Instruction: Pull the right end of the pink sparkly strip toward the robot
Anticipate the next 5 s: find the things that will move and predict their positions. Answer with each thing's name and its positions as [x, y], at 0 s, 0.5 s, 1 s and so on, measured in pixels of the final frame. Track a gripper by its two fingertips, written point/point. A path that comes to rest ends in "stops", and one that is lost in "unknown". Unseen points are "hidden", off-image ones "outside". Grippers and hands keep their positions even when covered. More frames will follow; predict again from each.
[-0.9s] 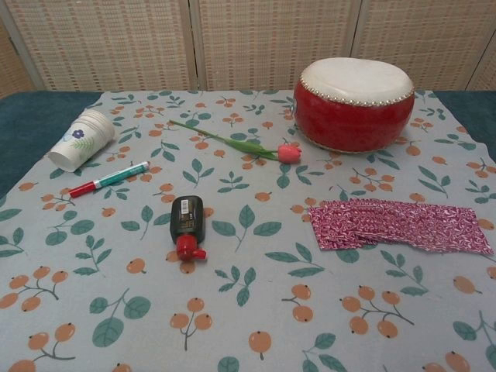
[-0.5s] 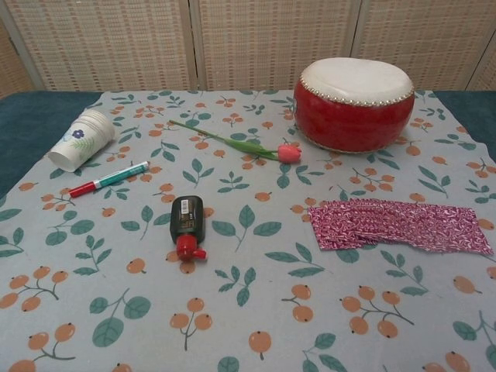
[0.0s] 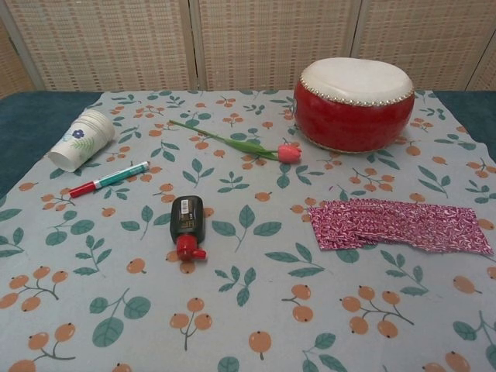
pink patterned playing card: [463, 229] [463, 229] [465, 229] [479, 235] [494, 246] [494, 254] hidden hidden hidden hidden hidden
pink patterned playing card: [448, 228] [448, 228] [448, 228] [448, 228] [448, 228] [448, 228] [448, 228] [448, 228] [448, 228] [458, 224] [485, 217]
orange-tipped gripper: outside [469, 230]/[470, 234] [462, 232]/[464, 236] outside outside outside outside [453, 219]/[455, 223] [449, 221]/[451, 225] [457, 223]/[459, 227] [480, 218]/[481, 222]

